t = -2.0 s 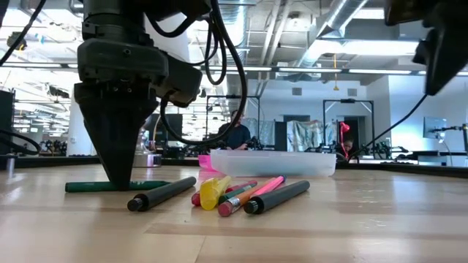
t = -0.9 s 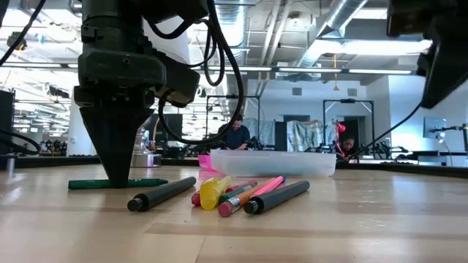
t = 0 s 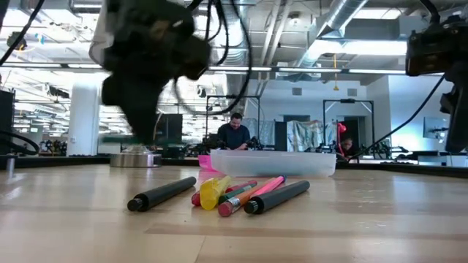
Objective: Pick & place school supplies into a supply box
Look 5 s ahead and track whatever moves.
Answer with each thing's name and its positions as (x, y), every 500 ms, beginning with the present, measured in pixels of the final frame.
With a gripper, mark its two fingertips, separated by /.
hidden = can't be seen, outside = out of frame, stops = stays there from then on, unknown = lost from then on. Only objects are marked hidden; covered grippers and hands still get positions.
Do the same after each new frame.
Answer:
green crayon: (140, 140) (249, 101) (250, 115) (257, 170) stops
black pen: (277, 197) (277, 197) (277, 197) (277, 197) (277, 197) (277, 197) (277, 197) (277, 197) (277, 197) (282, 193) (349, 189)
yellow pen: (214, 191) (214, 191) (214, 191) (214, 191) (214, 191) (214, 191) (214, 191) (214, 191) (214, 191) (194, 188) (194, 188)
orange pencil: (246, 197) (246, 197) (246, 197) (246, 197) (246, 197) (246, 197) (246, 197) (246, 197) (246, 197) (219, 194) (219, 194)
red crayon: (223, 192) (223, 192) (223, 192) (223, 192) (223, 192) (223, 192) (223, 192) (223, 192) (223, 192) (200, 191) (200, 191)
green crayon: (237, 194) (237, 194) (237, 194) (237, 194) (237, 194) (237, 194) (237, 194) (237, 194) (237, 194) (214, 191) (214, 191)
robot's left gripper: (148, 145)/(149, 144) (247, 103)/(248, 102) (253, 117)/(255, 116) (244, 125)/(249, 122) (219, 118)/(223, 115) (179, 86)/(183, 84) (119, 36)/(125, 29) (81, 16)/(87, 6) (78, 15)/(84, 5) (76, 18)/(82, 9) (82, 22)/(88, 14)
robot's right gripper: (458, 144)/(453, 151) (444, 142)/(441, 148) (439, 136)/(438, 144) (430, 112)/(419, 123) (358, 65)/(344, 77) (349, 69)/(329, 78) (318, 134)/(295, 134) (304, 163)/(282, 161) (308, 201)/(285, 196) (334, 215)/(332, 214) (396, 205)/(393, 205)

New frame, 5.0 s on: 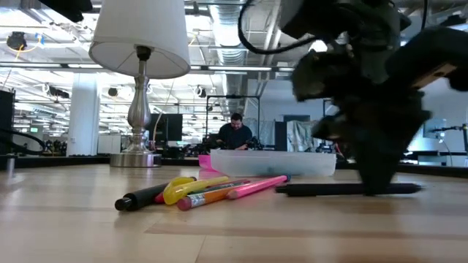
black pen: (349, 189) (423, 190) (425, 191) (405, 165) (385, 140) (303, 125) (287, 140) (287, 170) stops
robot's left gripper: (82, 22)/(88, 14) (99, 37)/(106, 33) (110, 43)/(116, 41) (110, 43)/(116, 41) (115, 45)/(122, 43) (121, 45)/(128, 43) (125, 44)/(133, 41) (125, 44)/(133, 41) (150, 76)/(161, 68) (177, 128)/(190, 120) (179, 166)/(203, 156)
robot's right gripper: (396, 205)/(393, 205) outside outside outside (398, 144)/(398, 144) (308, 123)/(308, 123) (296, 142)/(295, 142) (292, 144)/(291, 144) (293, 82)/(292, 87) outside outside

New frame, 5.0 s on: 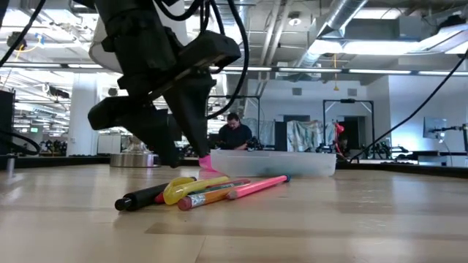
black pen: (154, 194) (154, 194) (153, 194) (150, 194) (134, 197) (76, 193) (40, 190) (39, 189) (41, 190) (45, 189) (65, 188)
robot's left gripper: (179, 166)/(203, 156) (176, 186)/(203, 178) (165, 190)/(185, 185) (159, 193)/(175, 189) (131, 199)/(147, 195) (69, 184)/(82, 185) (57, 175)/(69, 177) (30, 182)/(50, 183) (29, 194)/(51, 195) (28, 214)/(45, 218) (72, 208)/(74, 211)

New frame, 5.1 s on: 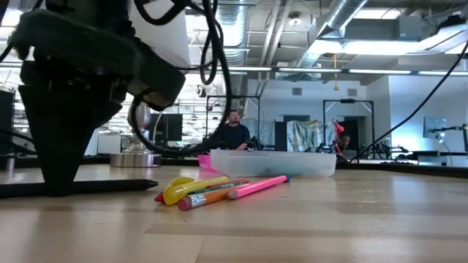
black pen: (69, 188) (101, 182) (120, 180) (129, 178) (129, 178) (169, 146) (209, 133) (249, 129) (269, 137) (271, 157) (272, 169)
robot's left gripper: (79, 207)/(79, 209) (111, 196)/(109, 198) (133, 192)/(130, 195) (141, 191)/(139, 194) (138, 191)/(138, 192) (172, 157)/(172, 157) (235, 117)/(236, 117) (269, 113)/(271, 113) (268, 136)/(269, 136) (258, 134)/(263, 132) (247, 63)/(250, 55)
robot's right gripper: outside outside outside outside outside outside outside outside outside outside (329, 19)/(318, 25)

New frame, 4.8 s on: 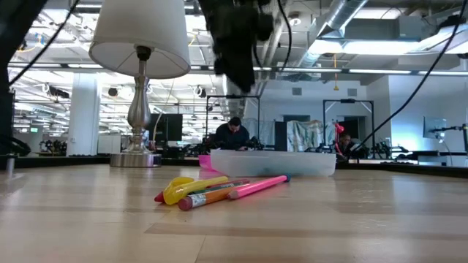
pink pencil: (258, 186) (258, 186) (258, 186) (271, 187) (285, 188) (294, 183) (319, 182) (325, 182) (326, 181) (313, 146) (291, 137)
yellow pen: (194, 188) (194, 188) (194, 188) (193, 188) (192, 188) (168, 187) (161, 187) stops
orange pencil: (219, 194) (219, 194) (219, 194) (238, 195) (257, 196) (207, 191) (193, 190) stops
red crayon: (200, 191) (200, 191) (200, 191) (198, 190) (196, 190) (170, 189) (163, 188) stops
green crayon: (214, 191) (214, 191) (214, 191) (215, 191) (216, 192) (192, 189) (185, 188) stops
robot's left gripper: (249, 92)/(252, 86) (224, 21)/(226, 12) outside outside outside outside outside outside outside outside outside
robot's right gripper: outside/(346, 0) (301, 80)/(287, 83) (285, 139)/(271, 137) (290, 171)/(275, 168) (297, 184)/(286, 182) (332, 187)/(328, 187) (373, 189)/(370, 188) (373, 190)/(370, 190) (370, 187)/(369, 187) (353, 149)/(353, 149) (309, 142)/(309, 142)

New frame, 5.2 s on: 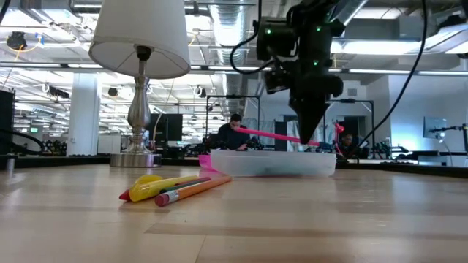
pink pencil: (284, 137) (273, 135) (274, 148) (276, 161) stops
yellow pen: (161, 187) (161, 187) (161, 187) (161, 187) (161, 187) (161, 187) (161, 187) (161, 187) (163, 187) (183, 188) (202, 189)
orange pencil: (192, 190) (192, 190) (192, 190) (192, 190) (192, 190) (192, 190) (192, 190) (192, 190) (196, 190) (227, 192) (257, 194)
green crayon: (184, 188) (184, 188) (184, 188) (184, 188) (184, 188) (184, 188) (184, 188) (184, 188) (187, 188) (208, 190) (229, 192)
robot's left gripper: outside outside outside outside (168, 76)/(184, 61) (157, 126)/(177, 114) (163, 178)/(185, 166) (143, 186)/(164, 177) (152, 182)/(170, 174) (148, 184)/(161, 178) (157, 198)/(176, 194)
robot's right gripper: (304, 143)/(304, 143) (293, 142)/(292, 142) (294, 132)/(293, 132) (300, 50)/(298, 55) outside outside outside outside outside outside outside

